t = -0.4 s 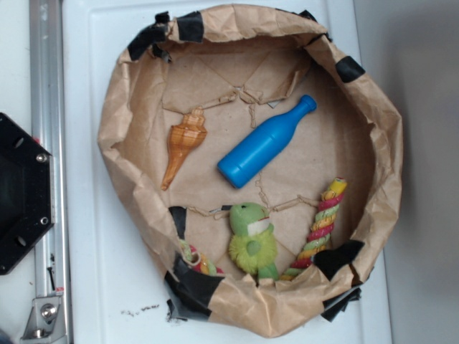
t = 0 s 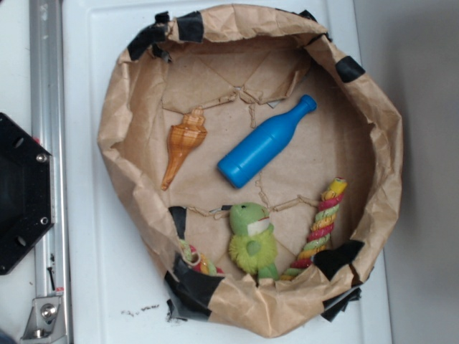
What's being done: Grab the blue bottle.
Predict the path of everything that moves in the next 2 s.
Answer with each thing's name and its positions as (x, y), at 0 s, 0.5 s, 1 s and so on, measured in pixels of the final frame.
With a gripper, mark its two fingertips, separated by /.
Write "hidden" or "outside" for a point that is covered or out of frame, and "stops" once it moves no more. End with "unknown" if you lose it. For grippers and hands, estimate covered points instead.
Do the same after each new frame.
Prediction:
blue plastic bottle: (264, 144) (264, 144) (264, 144) (262, 136) (269, 135)
black robot gripper: outside (172, 143)/(204, 192) (234, 122)/(263, 166) (244, 119)/(266, 154) (254, 120)/(275, 154)

